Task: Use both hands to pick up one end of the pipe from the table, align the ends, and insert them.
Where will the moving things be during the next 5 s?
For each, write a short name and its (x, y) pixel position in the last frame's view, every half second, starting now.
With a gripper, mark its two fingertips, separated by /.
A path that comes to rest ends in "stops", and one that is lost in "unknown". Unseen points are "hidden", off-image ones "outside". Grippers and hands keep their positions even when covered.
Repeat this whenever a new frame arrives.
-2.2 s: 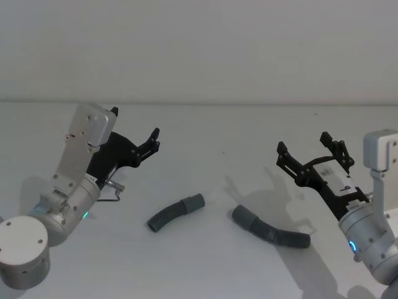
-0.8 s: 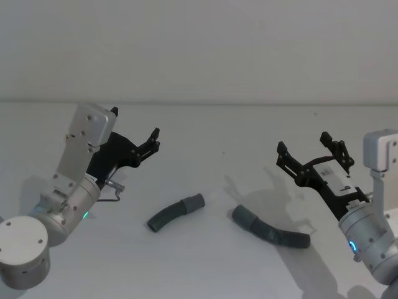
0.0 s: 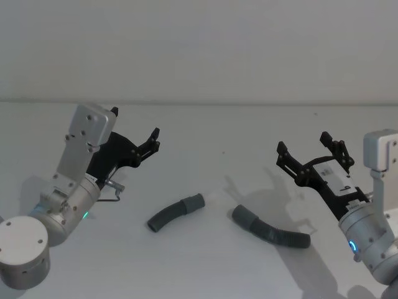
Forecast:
robot's left gripper: (116, 110)/(156, 131) (129, 107)/(166, 130) (151, 122)/(184, 149) (158, 161)/(186, 189) (157, 184)/(184, 213) (158, 191)/(184, 221) (164, 196)/(191, 225) (165, 199)/(193, 227) (163, 201)/(190, 228) (161, 205)/(188, 232) (160, 207)/(187, 234)
robot's right gripper: (281, 145)/(322, 135) (275, 148)/(314, 134) (268, 163)/(300, 144) (265, 190)/(292, 168) (264, 202)/(288, 179) (261, 219)/(283, 192) (260, 232)/(281, 203) (258, 237)/(278, 208) (255, 238)/(275, 210) (253, 239)/(273, 211) (253, 243)/(272, 214)

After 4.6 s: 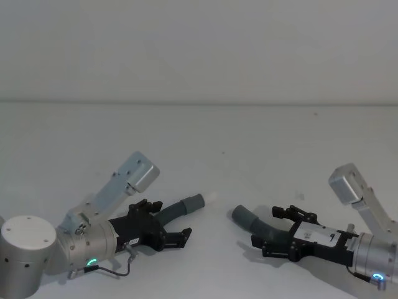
longer gray corrugated pipe: (269, 231) (269, 232) (268, 232) (268, 233) (267, 233) (267, 233) (267, 232) (267, 232) (269, 226) (271, 219) (272, 211)
robot's left gripper: (161, 206)/(188, 233) (160, 207)/(187, 234) (159, 208)/(186, 235) (158, 208)/(185, 235) (159, 209)/(184, 233) (160, 210)/(183, 232) (160, 208)/(181, 227) (165, 207)/(175, 216) (166, 205)/(175, 213) (166, 204)/(176, 213) (168, 200)/(176, 212)
robot's right gripper: (253, 240)/(273, 211) (253, 244)/(272, 214) (254, 240)/(269, 218) (260, 234)/(265, 226) (260, 234)/(265, 226) (260, 234)/(265, 226) (260, 234)/(265, 226) (260, 234)/(265, 226) (260, 234)/(265, 226) (261, 229)/(266, 220) (266, 212)/(271, 202)

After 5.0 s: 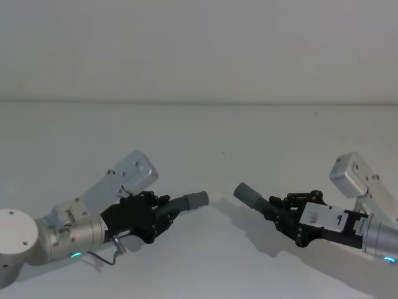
longer gray corrugated pipe: (272, 211) (275, 221) (278, 232) (277, 236) (273, 228) (270, 223) (267, 217) (264, 214) (261, 212) (257, 210) (255, 208)
robot's right gripper: (266, 212)/(271, 202) (270, 220)/(273, 208) (275, 241)/(275, 228) (275, 246)/(273, 233) (270, 234)/(268, 221) (267, 231)/(265, 219) (263, 224)/(261, 211) (258, 220)/(257, 208) (255, 218)/(253, 205) (253, 216)/(251, 204) (250, 215)/(249, 203)

